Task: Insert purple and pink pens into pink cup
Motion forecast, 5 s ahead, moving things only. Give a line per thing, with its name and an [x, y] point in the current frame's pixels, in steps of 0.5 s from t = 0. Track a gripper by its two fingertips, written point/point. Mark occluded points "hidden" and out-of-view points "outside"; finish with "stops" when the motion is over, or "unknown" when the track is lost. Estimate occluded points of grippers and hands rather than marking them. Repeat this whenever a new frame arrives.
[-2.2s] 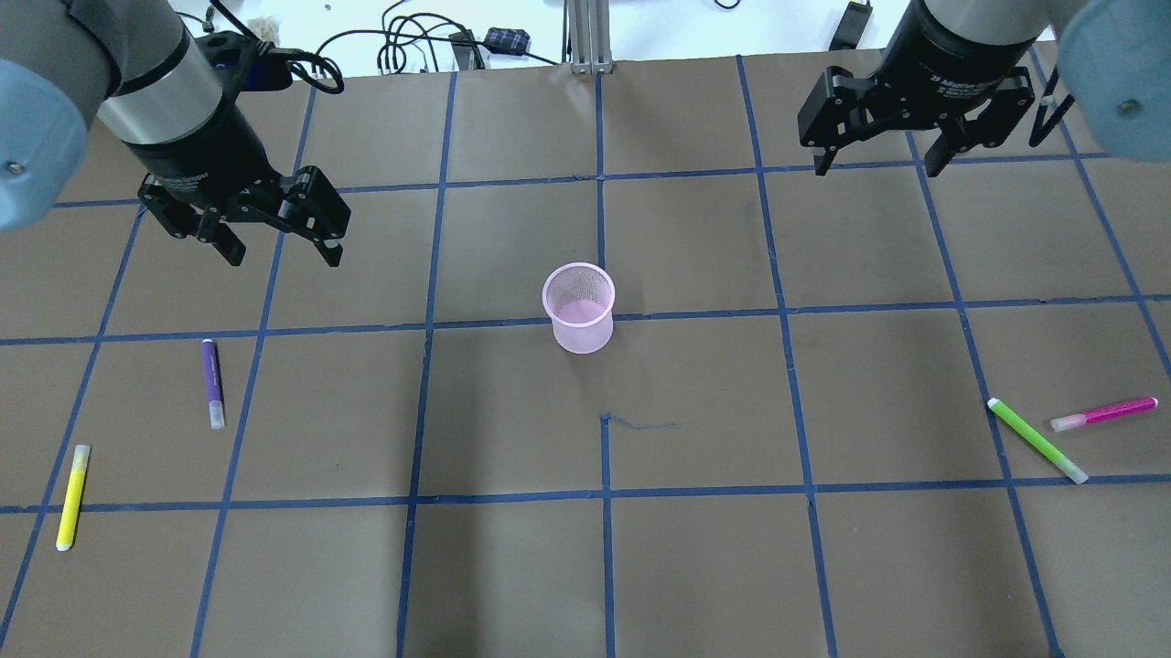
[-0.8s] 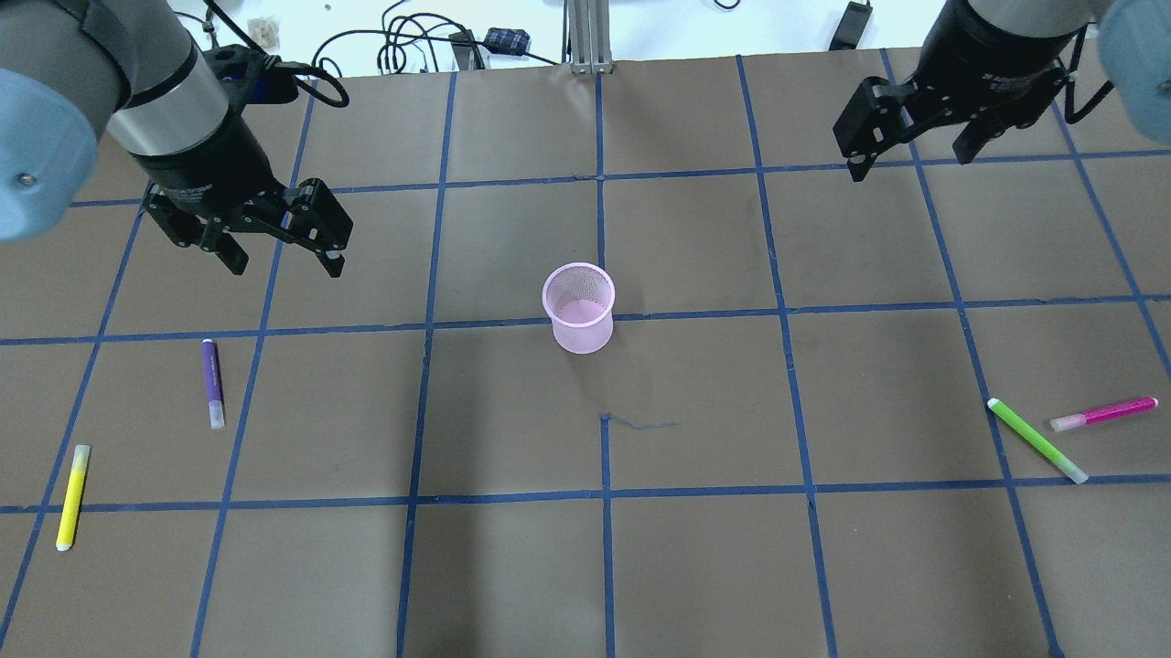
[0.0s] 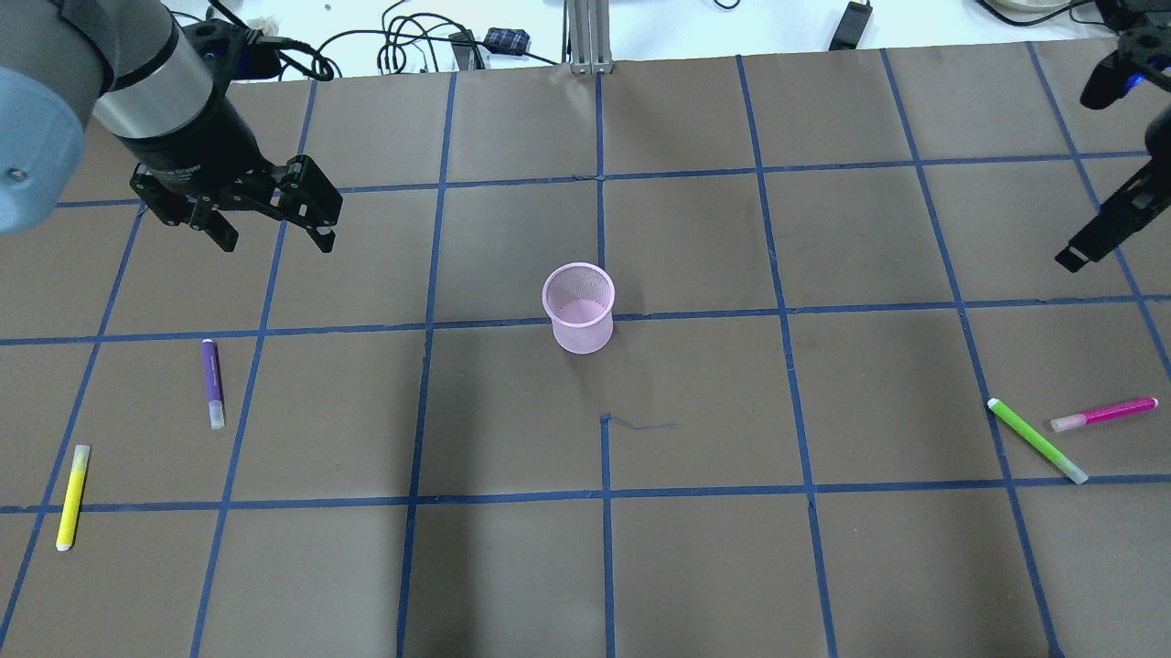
pink pen: [1103, 413] [1103, 413] [1103, 413] [1103, 413] [1103, 413] [1103, 413] [1103, 413] [1104, 410] [1112, 392] [1119, 374] [1011, 281]
robot's left gripper: [239, 247]/[328, 247] [184, 239]/[270, 230] [156, 256]/[237, 236] [132, 260]/[211, 236] [129, 266]/[205, 241] [119, 290]/[190, 263] [131, 306]/[199, 280] [131, 316]/[197, 289] [143, 335]/[203, 306] [162, 346]/[219, 314] [174, 354]/[230, 321]
robot's right gripper: [1077, 261]/[1131, 213] [1130, 342]/[1152, 277] [1116, 385]/[1109, 313] [1153, 412]/[1122, 344] [1157, 412]/[1119, 351] [1162, 424]/[1125, 363] [1157, 433]/[1124, 376] [1144, 425]/[1124, 389] [1140, 412]/[1133, 400] [1152, 357]/[1146, 343] [1054, 282]/[1049, 268]

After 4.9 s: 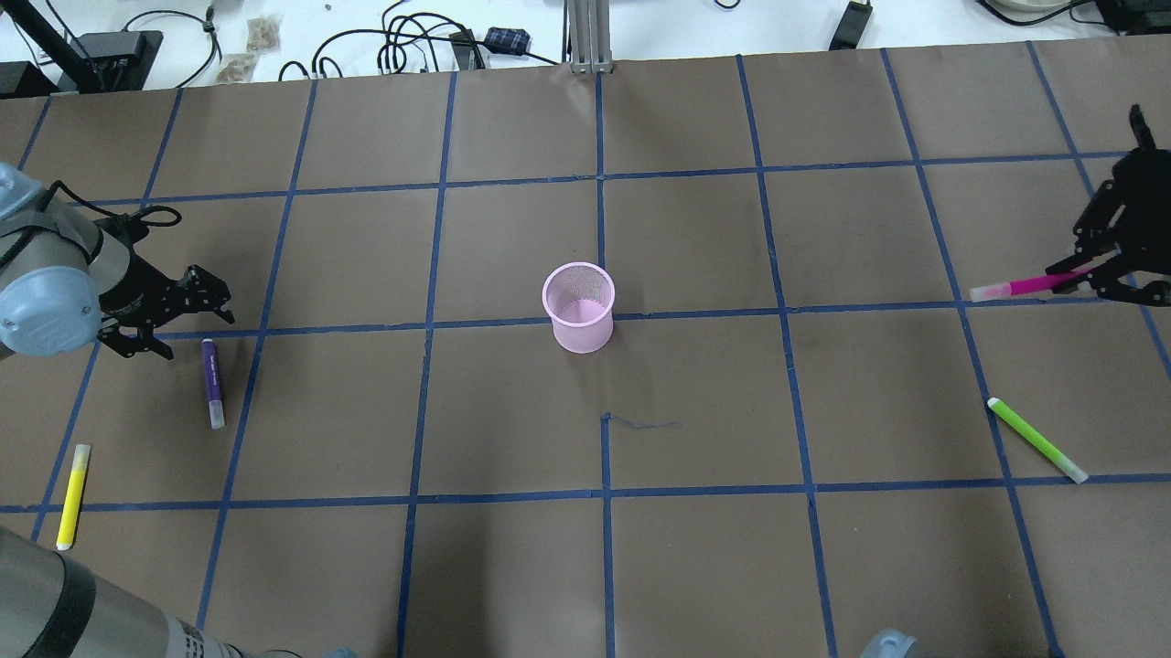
purple pen: [212, 382] [212, 382] [213, 382] [218, 369] [221, 325] [232, 283] [242, 274] [250, 271] [261, 264] [283, 250] [347, 217]
pink pen: [1028, 285] [893, 252] [789, 238] [677, 247] hidden hidden hidden hidden hidden hidden [587, 302]
robot's left gripper: [172, 352]/[228, 320] [185, 365]/[239, 334] [201, 360]/[232, 342] [210, 347]/[224, 339] [204, 293]/[215, 287] [218, 243]/[230, 238] [226, 239]/[238, 233] [236, 236]/[248, 231] [242, 234]/[254, 229] [265, 206]/[278, 202] [345, 168]/[357, 163]
robot's right gripper: [1072, 289]/[1067, 275] [931, 257]/[928, 242] [779, 247]/[780, 232] [675, 255]/[677, 240] [640, 269]/[640, 255] [630, 284]/[631, 270] [624, 290]/[624, 277] [623, 296]/[623, 283] [621, 310]/[621, 260] [629, 283]/[635, 207] [718, 229]/[744, 149]

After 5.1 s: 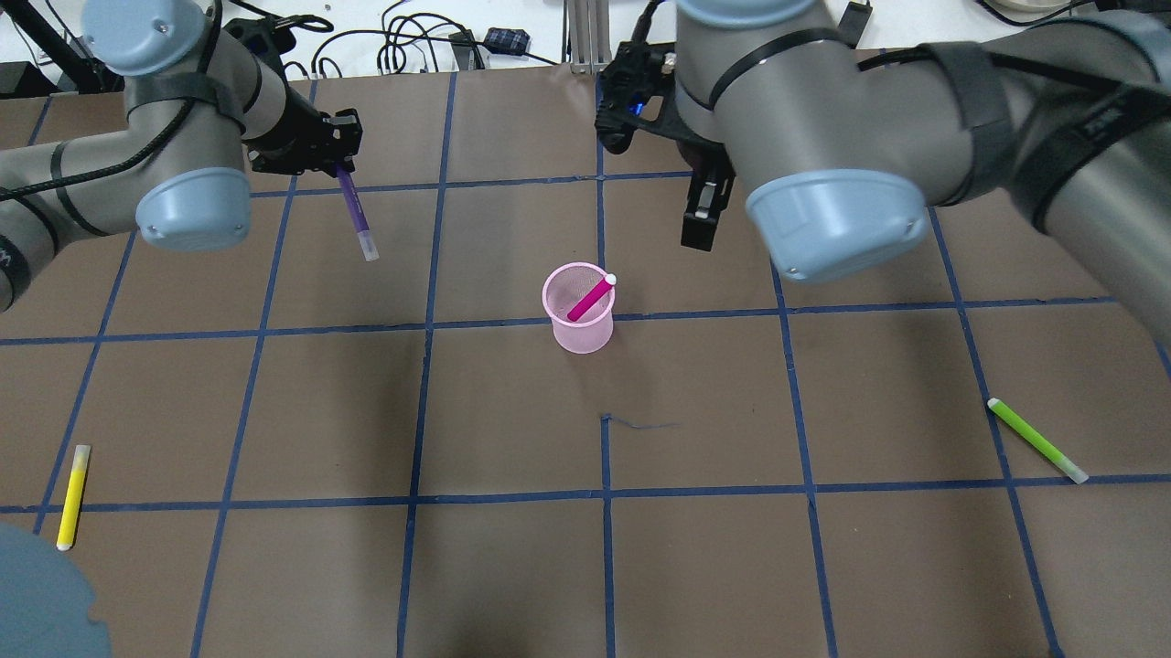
purple pen: [357, 212] [491, 212] [558, 242] [570, 257] [572, 266] [573, 275] [573, 288] stops
robot's left gripper: [358, 165]/[371, 160] [473, 163]/[486, 157] [534, 198]/[547, 191] [541, 214]/[553, 208] [541, 219]/[554, 213] [542, 222]/[555, 217] [538, 226]/[551, 220] [538, 228]/[563, 216] [518, 234]/[583, 205] [466, 205]/[537, 187] [356, 197]/[434, 191]
robot's right gripper: [733, 225]/[762, 145] [787, 233]/[851, 164] [786, 219]/[884, 180] [785, 202]/[894, 191] [785, 194]/[895, 199] [782, 198]/[891, 202] [784, 199]/[894, 203] [784, 201]/[894, 205] [784, 204]/[894, 209] stops

